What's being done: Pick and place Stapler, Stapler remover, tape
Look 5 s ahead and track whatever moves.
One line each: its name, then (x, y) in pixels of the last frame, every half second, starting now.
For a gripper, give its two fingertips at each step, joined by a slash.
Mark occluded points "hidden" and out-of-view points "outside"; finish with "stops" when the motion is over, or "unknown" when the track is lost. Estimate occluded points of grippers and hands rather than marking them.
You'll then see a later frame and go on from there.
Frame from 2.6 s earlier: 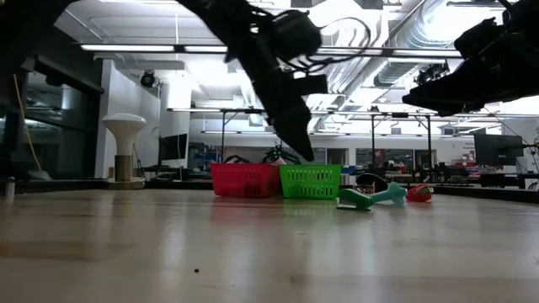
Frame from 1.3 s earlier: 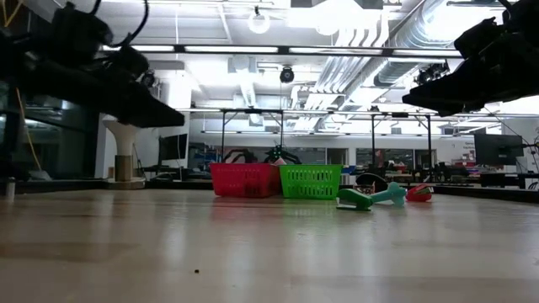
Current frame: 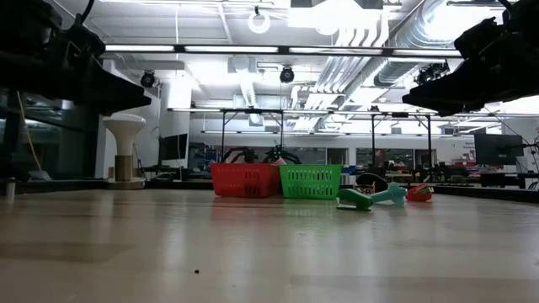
robot's right gripper: (410, 92)/(403, 98) (410, 92)/(403, 98) (410, 92)/(403, 98) (410, 92)/(403, 98) (406, 87)/(402, 99) (404, 102)/(408, 114) (379, 122)/(387, 126) (373, 147)/(366, 139) (372, 169)/(357, 161) (371, 178)/(355, 171) (375, 176)/(359, 172)

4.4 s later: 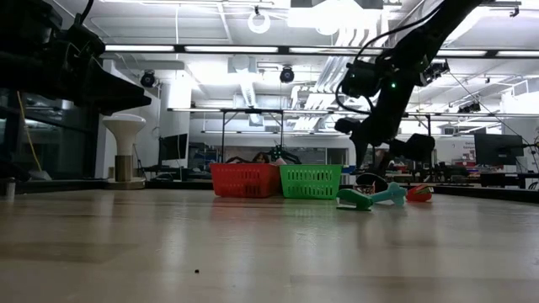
small dark red staple remover: (365, 189) (365, 189) (365, 189) (365, 189) (365, 189) (364, 188) (362, 185) (360, 183) (337, 158) (317, 152) (313, 158)
robot's right gripper: (372, 178)/(357, 171) (374, 176)/(359, 172) (381, 181)/(357, 175) (377, 190)/(353, 185) (373, 193)/(350, 188) (373, 198)/(354, 194) (370, 198)/(354, 194) (360, 186)/(353, 184) (342, 161)/(336, 157) (307, 145)/(304, 143) (308, 164)/(308, 163)

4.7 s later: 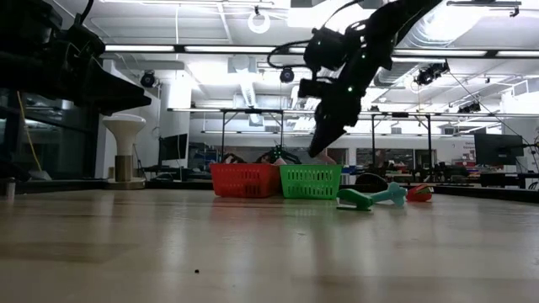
robot's right gripper: (308, 154)/(307, 153) (307, 167)/(307, 166) (307, 168)/(310, 165) (305, 164)/(308, 161) (338, 149)/(339, 145) (365, 147)/(366, 149) (375, 166)/(374, 166) (378, 182)/(376, 179) (385, 198)/(384, 193) (396, 208)/(394, 204) (395, 210)/(392, 207)

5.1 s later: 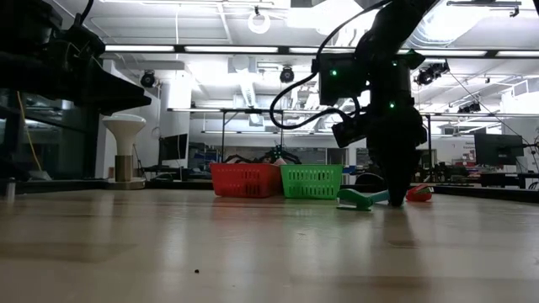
teal staple remover: (387, 195) (390, 189) (356, 180) (323, 172) (314, 176) (311, 182) hidden hidden hidden hidden hidden
robot's right gripper: (395, 210)/(392, 208) (399, 199)/(397, 199) (361, 159)/(359, 159) (322, 161)/(323, 160) (310, 171)/(312, 168) (309, 172)/(312, 167) (329, 158)/(339, 152) (386, 158)/(395, 149) (409, 187)/(419, 180) (416, 205)/(427, 198) (419, 204)/(426, 201)

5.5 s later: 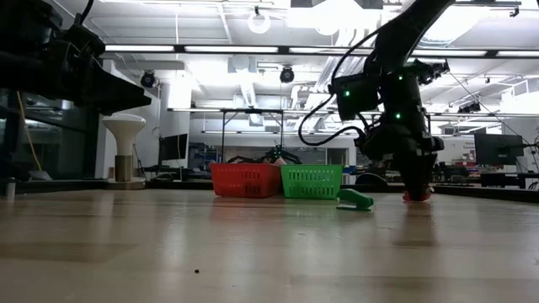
red tape dispenser: (417, 194) (352, 166) (290, 145) (244, 152) (235, 157) hidden hidden hidden hidden hidden hidden
robot's right gripper: (418, 202)/(420, 201) (366, 165)/(368, 165) (285, 150)/(288, 150) (236, 156)/(239, 156) (230, 161)/(234, 161) (233, 161)/(242, 157) (261, 150)/(271, 146) (311, 154)/(322, 152) (341, 167)/(353, 167) (343, 188)/(354, 186) (348, 212)/(357, 207)

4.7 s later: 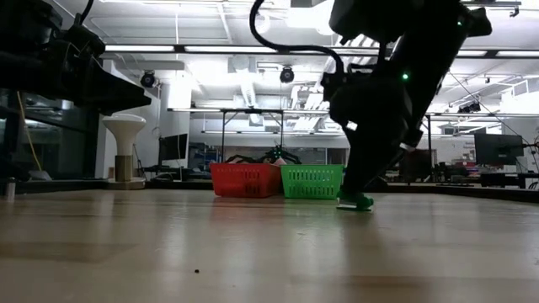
green stapler: (355, 199) (354, 200) (323, 182) (279, 151) (259, 152) hidden hidden hidden hidden hidden hidden
robot's right gripper: (345, 197)/(356, 193) (347, 212)/(355, 208) (330, 207)/(333, 206) (268, 154)/(272, 153) (244, 152)/(250, 151) (236, 155)/(244, 156) (238, 148)/(250, 149) (282, 146)/(290, 144) (422, 146)/(407, 141) outside/(535, 147) outside

